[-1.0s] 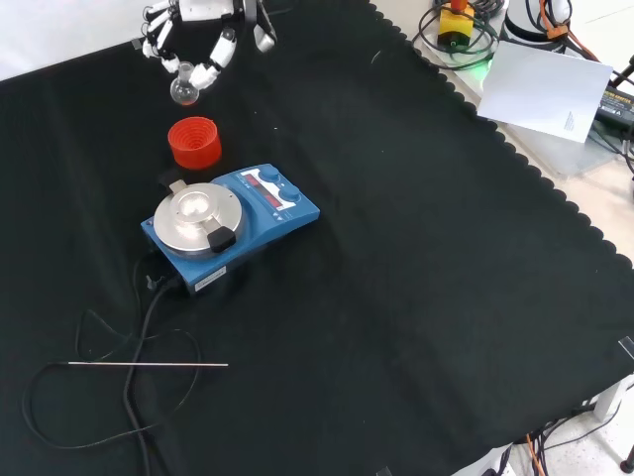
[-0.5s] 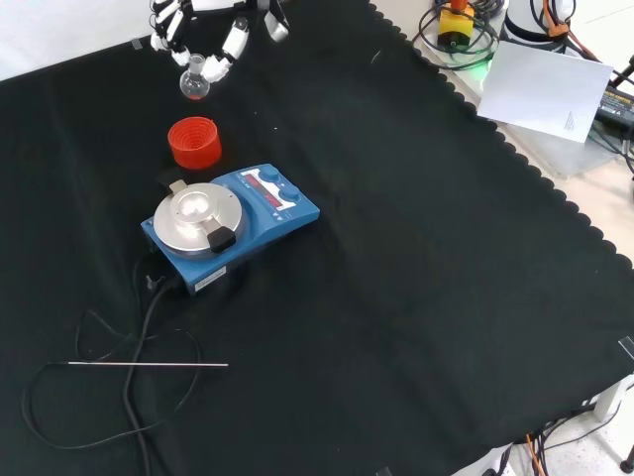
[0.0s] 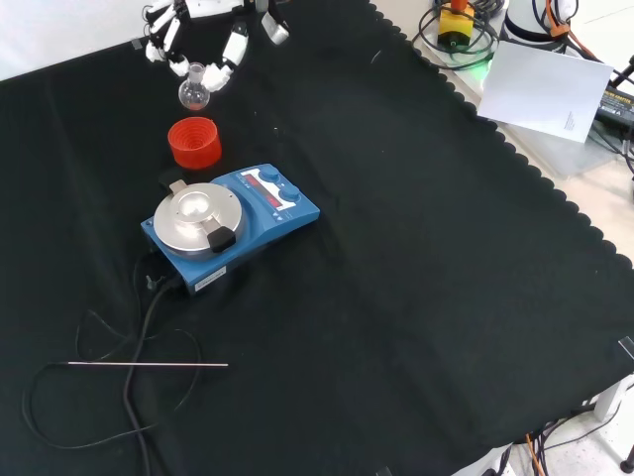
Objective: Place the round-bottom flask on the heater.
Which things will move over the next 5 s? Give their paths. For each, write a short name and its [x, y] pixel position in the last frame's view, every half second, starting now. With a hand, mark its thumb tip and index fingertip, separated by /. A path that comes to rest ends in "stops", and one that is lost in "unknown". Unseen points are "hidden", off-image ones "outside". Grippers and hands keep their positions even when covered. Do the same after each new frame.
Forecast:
round-bottom glass flask: [194, 89] [183, 114] [184, 151] [189, 174] [190, 186] [190, 191] stops
five-fingered robot hand: [208, 83]/[184, 71] [197, 106]/[171, 98] [198, 141]/[171, 136] [202, 163]/[176, 161] [203, 175]/[177, 174] [201, 179]/[176, 178] [200, 182]/[175, 183] [199, 180]/[174, 181] stops

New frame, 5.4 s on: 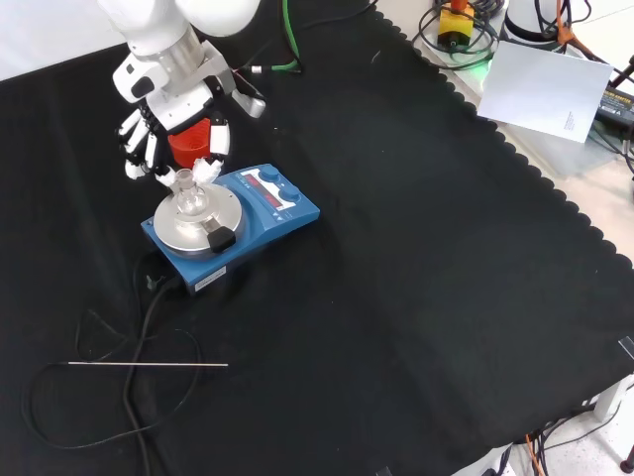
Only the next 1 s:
five-fingered robot hand: [199, 177]/[173, 181] [202, 181]/[144, 186] [207, 178]/[134, 179]

